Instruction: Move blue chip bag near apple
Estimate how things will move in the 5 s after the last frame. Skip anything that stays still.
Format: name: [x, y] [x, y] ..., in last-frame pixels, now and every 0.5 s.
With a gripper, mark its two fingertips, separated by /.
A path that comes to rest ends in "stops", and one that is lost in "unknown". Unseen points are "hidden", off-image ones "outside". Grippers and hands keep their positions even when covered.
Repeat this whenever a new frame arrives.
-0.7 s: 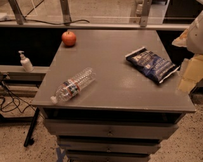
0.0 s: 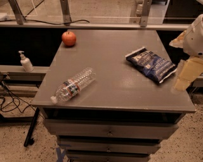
blue chip bag: [152, 65] [152, 65] [152, 65] [152, 65] [151, 62] [149, 59] [146, 54] [144, 49] [141, 44] [135, 35] [124, 29]
robot gripper: [175, 92]/[170, 44] [170, 83]/[168, 42] [166, 78]/[166, 43] [158, 76]/[158, 50] [154, 70]/[154, 54] [152, 62]/[153, 55] [149, 55]/[150, 52] [147, 49]/[148, 46] [143, 44]/[145, 41] [137, 35]/[138, 32] [125, 30]/[126, 27]

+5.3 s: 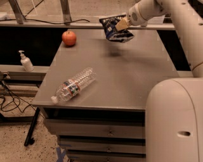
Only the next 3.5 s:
blue chip bag: [116, 29] [105, 32] [95, 33] [90, 35] [88, 37] [88, 38] stops
robot gripper: [116, 28]/[117, 26] [105, 30]/[106, 27] [95, 31]/[95, 28] [90, 33]/[90, 30] [86, 35]/[87, 32] [84, 37]/[85, 31] [86, 37]/[89, 28] [89, 36]/[94, 25]

